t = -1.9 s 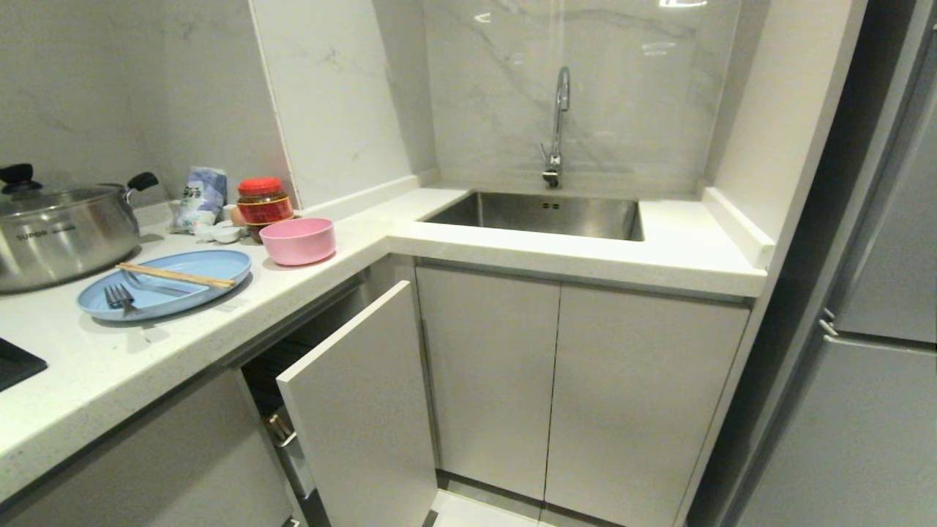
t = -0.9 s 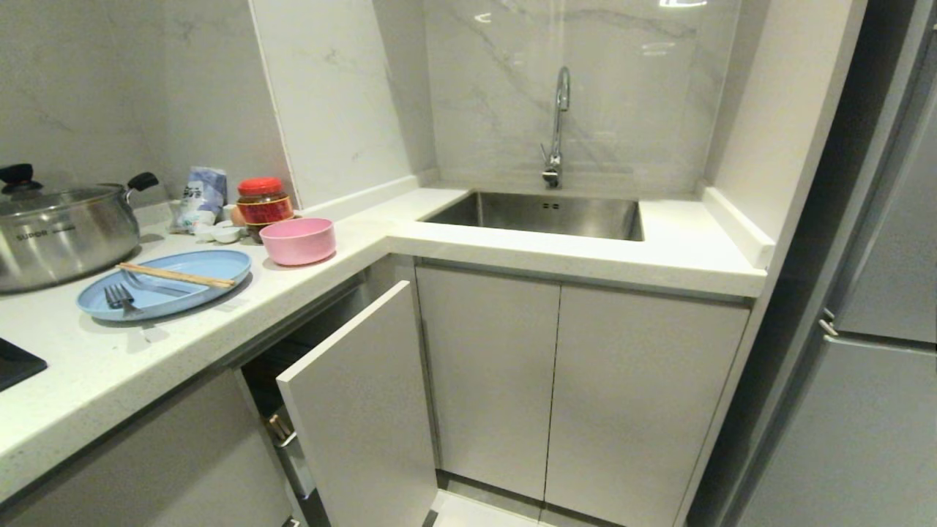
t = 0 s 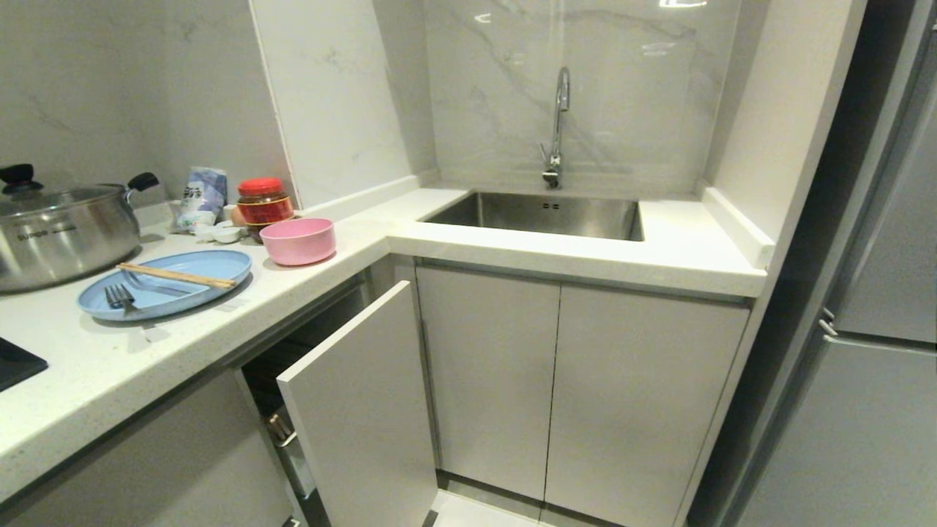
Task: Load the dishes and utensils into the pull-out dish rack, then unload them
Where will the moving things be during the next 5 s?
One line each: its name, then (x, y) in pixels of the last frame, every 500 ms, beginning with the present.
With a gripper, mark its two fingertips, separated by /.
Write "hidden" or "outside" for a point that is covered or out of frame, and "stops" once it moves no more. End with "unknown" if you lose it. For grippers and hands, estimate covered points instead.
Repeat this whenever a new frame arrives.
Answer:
pull-out dish rack drawer: (348, 413) (348, 413) (348, 413) (348, 413) (348, 413) (348, 413) (348, 413) (348, 413) (352, 414) (360, 417) (373, 421)
robot's left gripper: outside outside (210, 263)/(211, 263) (288, 290)/(289, 290) (308, 304)/(310, 303) (316, 316)/(317, 316) (312, 322)/(313, 322) (318, 334)/(319, 334) (326, 341)/(327, 340) (342, 348)/(343, 348) (368, 362)/(369, 362)

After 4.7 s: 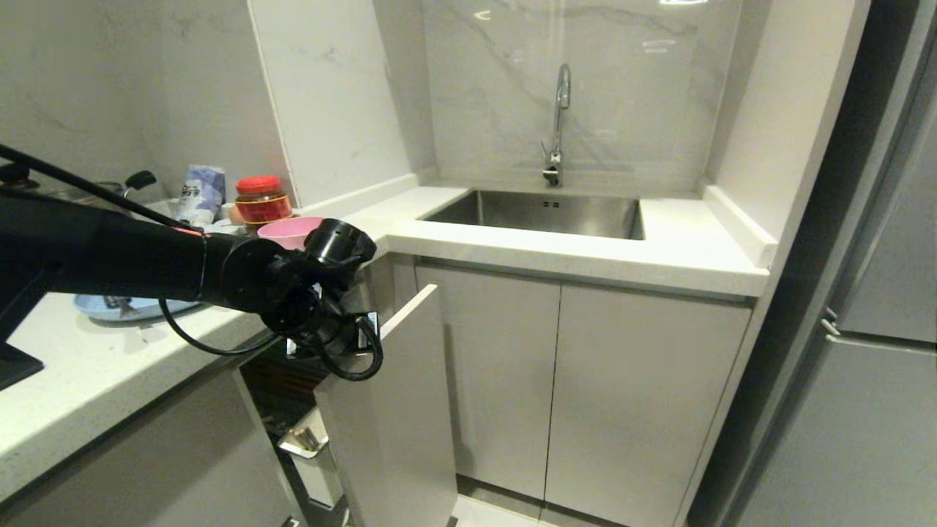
pull-out dish rack drawer: (365, 419) (380, 423) (396, 427) (407, 430) (417, 434) (424, 436) stops
robot's left gripper: (354, 353)/(355, 353) (376, 366)/(377, 366) (406, 387)/(408, 387) (426, 398)/(427, 398) (447, 415)/(449, 415) (466, 435)/(467, 435) (472, 444)/(473, 444) (451, 409)/(452, 409) (363, 306)/(365, 305) (105, 169)/(106, 169) outside

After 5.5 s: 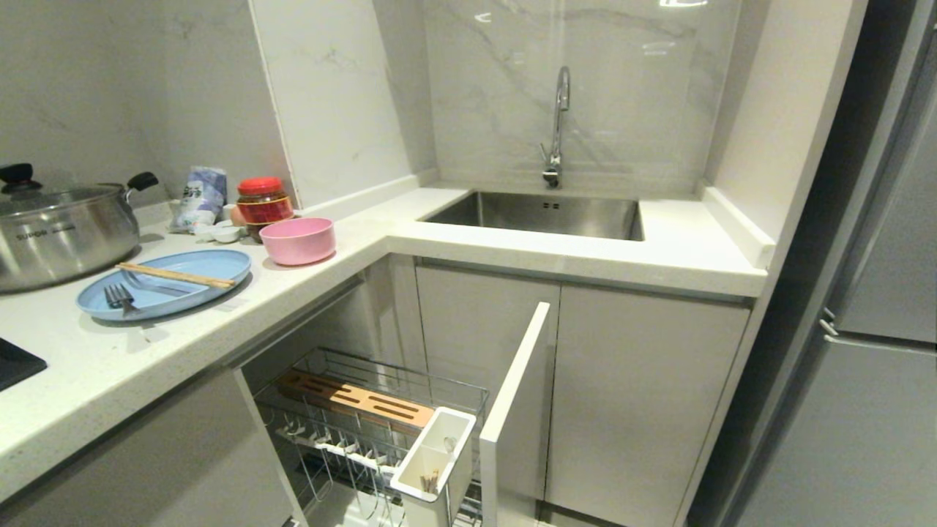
pull-out dish rack drawer: (425, 436) (425, 436) (425, 436) (423, 435) (421, 433) (419, 431) (412, 423) (405, 413) (396, 405) (392, 402) (388, 400)
pair of wooden chopsticks: (176, 275) (176, 275) (176, 275) (170, 273) (160, 270) (150, 267) (109, 256) (48, 249) (11, 259) hidden hidden

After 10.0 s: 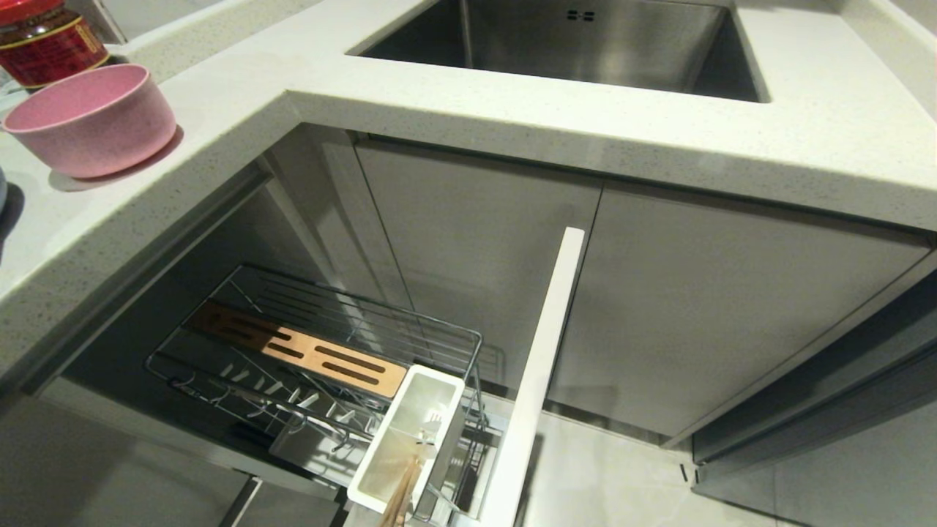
pair of wooden chopsticks: hidden hidden hidden hidden hidden hidden hidden hidden (78, 169) (124, 384) (135, 477)
robot's left gripper: outside outside outside outside outside outside outside outside outside outside/(1, 498) outside

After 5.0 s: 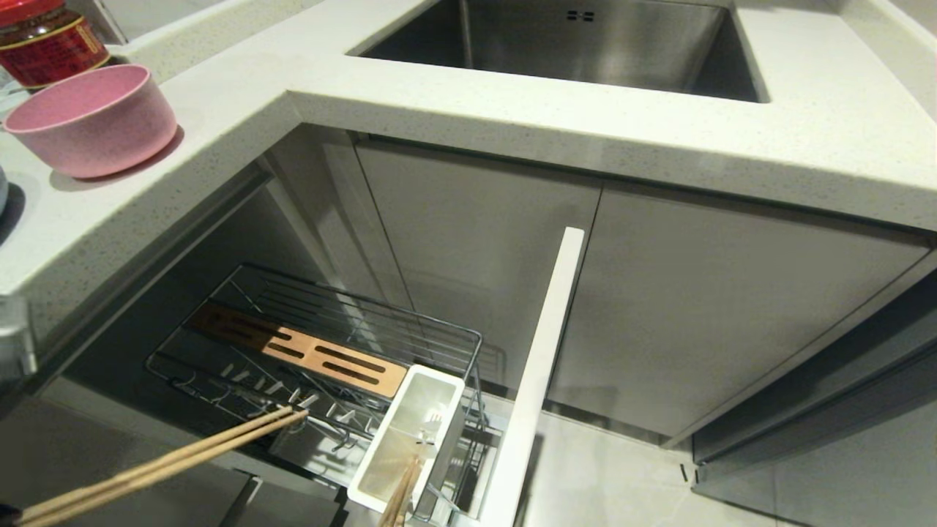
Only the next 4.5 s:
pair of wooden chopsticks: (135, 477) (194, 497) (239, 506) (281, 507) (306, 504) (329, 499) (346, 499) (354, 498) (360, 500) (363, 500)
robot's left gripper: outside outside outside outside outside outside (321, 526)/outside (333, 526)/outside (344, 524)/outside (345, 524)/outside

